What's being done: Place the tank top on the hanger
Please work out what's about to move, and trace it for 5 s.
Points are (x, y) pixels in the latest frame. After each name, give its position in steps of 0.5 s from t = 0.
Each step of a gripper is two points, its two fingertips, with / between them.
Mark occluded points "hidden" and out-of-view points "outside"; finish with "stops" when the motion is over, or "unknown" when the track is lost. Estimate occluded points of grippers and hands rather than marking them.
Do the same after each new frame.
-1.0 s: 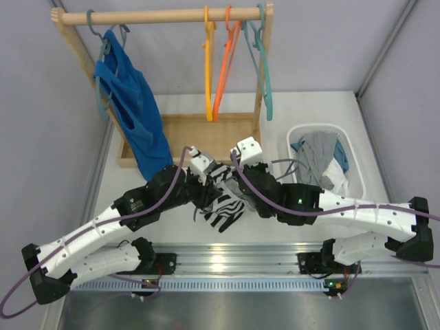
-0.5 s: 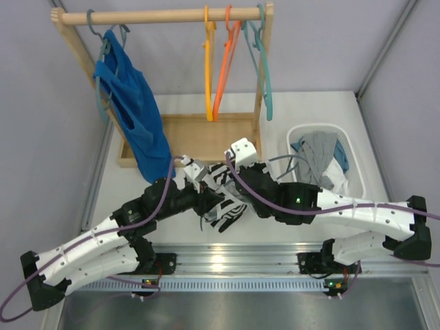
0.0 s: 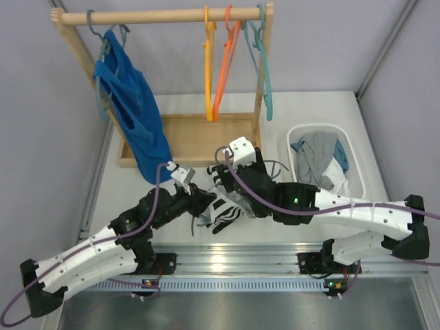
black-and-white striped tank top: (228, 195) (222, 188) (205, 173) (196, 160) (191, 140) (178, 120) (177, 115) (173, 112) (170, 111) (168, 111) (164, 115)
grey-blue plastic hanger: (234, 184) (210, 177) (178, 144) (165, 111) (155, 85) (148, 64) (147, 60) (140, 59) (135, 60) (132, 63) (128, 64)
robot's left gripper: (213, 194)/(215, 195) (193, 185)/(196, 186) (165, 161)/(168, 161) (153, 129)/(156, 129) (143, 101)/(146, 101) (136, 79)/(139, 79) (133, 67)/(136, 67) (125, 64)/(129, 65) (120, 65)/(123, 65) (123, 73)/(126, 73) (119, 76)/(126, 76)
robot's right gripper: (225, 169)/(245, 159) (229, 165)/(253, 154) (249, 150)/(277, 142) (259, 148)/(287, 141) (255, 153)/(283, 144) (242, 164)/(269, 149) (239, 168)/(265, 150) (235, 169)/(260, 151) (233, 174)/(258, 155) stops

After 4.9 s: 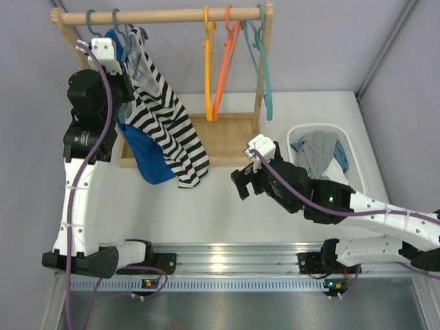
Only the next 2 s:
robot's left gripper: (119, 76)/(127, 75) (115, 76)/(127, 75) (104, 75)/(123, 74) (157, 79)/(174, 82) (186, 150)/(198, 154)
robot's right gripper: (232, 176)/(256, 157) (232, 176)/(256, 157) (231, 177)/(255, 159) (234, 179)/(258, 162) (245, 183)/(271, 171)

